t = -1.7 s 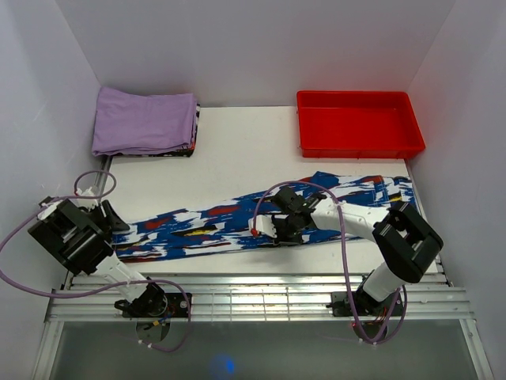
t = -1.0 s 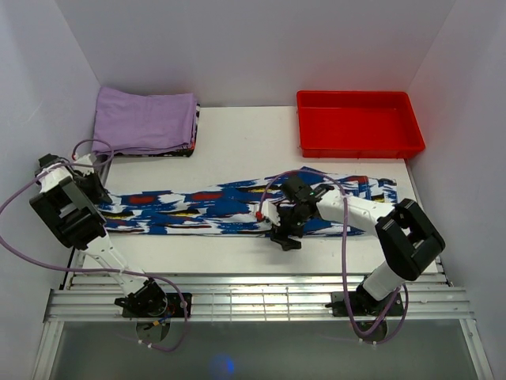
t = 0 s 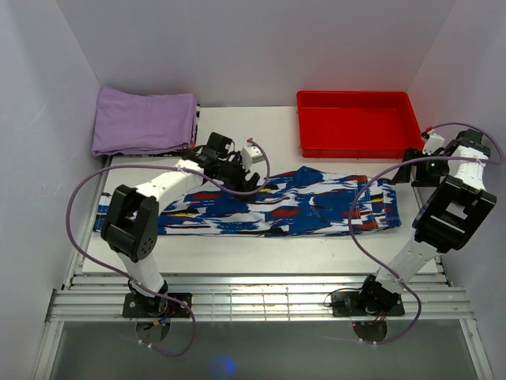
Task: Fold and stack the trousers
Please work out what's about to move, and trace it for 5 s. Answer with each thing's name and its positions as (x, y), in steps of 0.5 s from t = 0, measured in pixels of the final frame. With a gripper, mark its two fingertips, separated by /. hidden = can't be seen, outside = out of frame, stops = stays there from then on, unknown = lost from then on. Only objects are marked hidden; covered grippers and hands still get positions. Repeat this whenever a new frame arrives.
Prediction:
robot's left gripper: (245, 184)/(255, 199) (234, 192)/(248, 205) (216, 198)/(232, 208) (210, 194)/(226, 200) (207, 182)/(222, 192) (271, 162)/(281, 169) (285, 176)/(292, 180) (290, 177)/(292, 178) (285, 183)/(285, 183) (278, 167)/(282, 169) (265, 177)/(272, 191)
robot's right gripper: (392, 182)/(410, 185) (376, 210)/(393, 215) (385, 211)/(385, 211) (390, 224)/(391, 224) (394, 201)/(412, 200) (355, 174)/(368, 168) (373, 179)/(390, 174) (383, 183)/(399, 184) (383, 182)/(383, 182) (384, 186)/(384, 186) (384, 180)/(400, 185)

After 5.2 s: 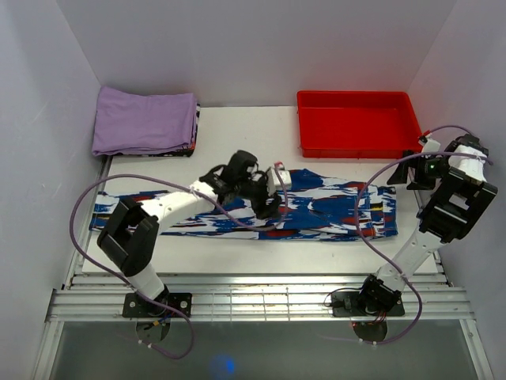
robot's left gripper: (276, 195)/(280, 214) (287, 214)/(288, 232) (291, 220)/(291, 222) (293, 233)/(293, 233) (278, 233)/(279, 243) (215, 215)/(217, 221) (209, 225)/(211, 230) (207, 224)/(209, 230) (209, 228)/(209, 234) stops
robot's right gripper: (388, 183)/(406, 188) (383, 213)/(397, 219) (387, 216)/(387, 216) (398, 198)/(398, 198) (393, 214)/(406, 217) (347, 179)/(353, 173) (299, 225)/(298, 217) (298, 225)/(298, 216) (299, 230)/(298, 219) (299, 223)/(299, 223) (303, 229)/(302, 217)

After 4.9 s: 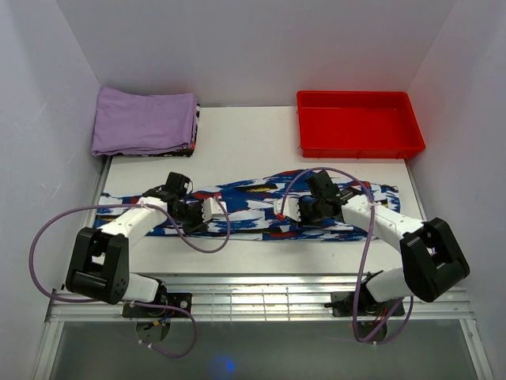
blue patterned trousers: (265, 211) (265, 213) (265, 214) (265, 215) (265, 215) (269, 214) (277, 209) (282, 208) (272, 207) (239, 204) (256, 205)
robot's left gripper: (207, 231)/(207, 231) (208, 234)/(208, 234) (206, 233)/(206, 233) (205, 241)/(205, 247) (180, 208)/(189, 218) (107, 226)/(120, 219) (108, 234)/(120, 224) (126, 220)/(133, 213) (127, 205)/(127, 205) (113, 171)/(113, 171) (209, 176)/(209, 176)
robot's right gripper: (300, 224)/(300, 221) (312, 237)/(309, 223) (311, 223)/(311, 223) (312, 239)/(310, 233) (313, 239)/(311, 217) (311, 214)/(320, 201) (331, 205)/(344, 195) (332, 208)/(346, 198) (339, 203)/(354, 192) (361, 202)/(378, 196) (368, 206)/(385, 204)

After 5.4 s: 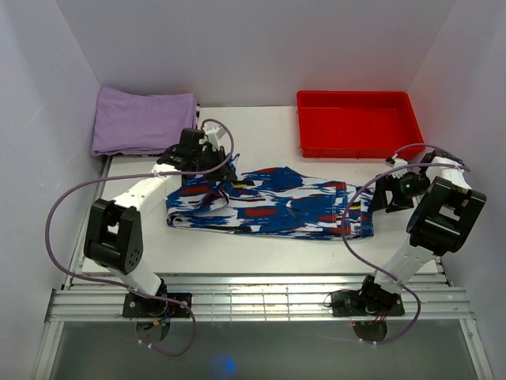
robot's left gripper: (236, 178)/(236, 178) (251, 197)/(256, 197) (243, 171)/(260, 174) (166, 194)/(184, 191) (159, 204)/(177, 204) (155, 191)/(173, 208) (167, 198)/(179, 221) (187, 202)/(194, 226) (182, 196)/(189, 218) (171, 191)/(181, 211) (169, 199)/(179, 217)
robot's right gripper: (368, 211)/(385, 211) (365, 213)/(381, 215) (360, 195)/(375, 194) (278, 183)/(290, 181) (253, 196)/(266, 199) (250, 199)/(258, 202) (250, 199)/(250, 199) (248, 199)/(248, 199) (247, 201)/(247, 201) (250, 202)/(251, 202) (255, 205)/(256, 206)

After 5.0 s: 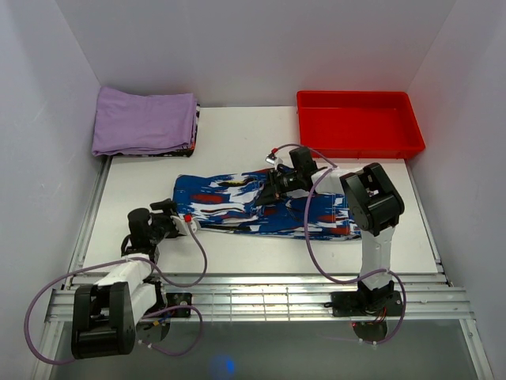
robot's left gripper: (170, 199)/(179, 217) (167, 198)/(178, 215) (164, 205)/(175, 218) (172, 218)/(186, 236) (163, 193)/(179, 197) (169, 204)/(184, 200) (154, 185)/(164, 180) (174, 185)/(183, 177) (187, 178)/(187, 178) (181, 170)/(181, 170) (148, 142)/(165, 149)
robot's right gripper: (255, 204)/(255, 204) (251, 206)/(258, 208) (254, 206)/(262, 207) (273, 200)/(284, 198) (325, 188)/(338, 186) (332, 199)/(344, 196) (287, 169)/(293, 163) (243, 202)/(248, 196) (245, 205)/(249, 201) (244, 205)/(247, 201) (250, 203)/(257, 194)

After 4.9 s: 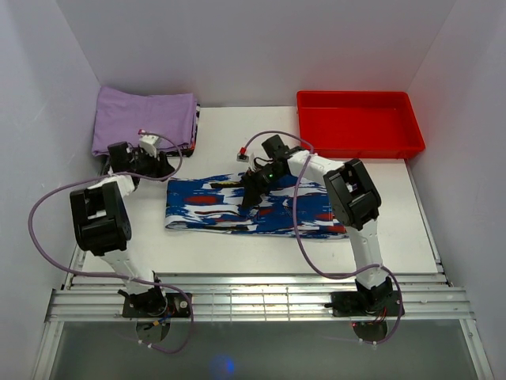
blue patterned trousers: (266, 205) (266, 205) (266, 205) (264, 203) (264, 203) (263, 203) (242, 199) (248, 198) (259, 199) (271, 204) (276, 208)
robot's left gripper: (162, 163)/(174, 168) (168, 157)/(179, 162) (183, 201)/(189, 196) (143, 192)/(155, 188) (162, 208)/(167, 204) (166, 205)/(166, 205) (146, 180)/(146, 180) (179, 169)/(179, 169) (238, 175)/(238, 175) (289, 186)/(289, 186) (310, 194)/(310, 194)
robot's right gripper: (242, 208)/(248, 200) (284, 189)/(291, 184) (316, 200)/(324, 200) (342, 195)/(353, 197) (351, 207)/(364, 211) (354, 209)/(369, 214) (352, 205)/(365, 211) (331, 200)/(340, 206) (327, 206)/(327, 206) (324, 206)/(324, 206) (321, 206)/(321, 206)

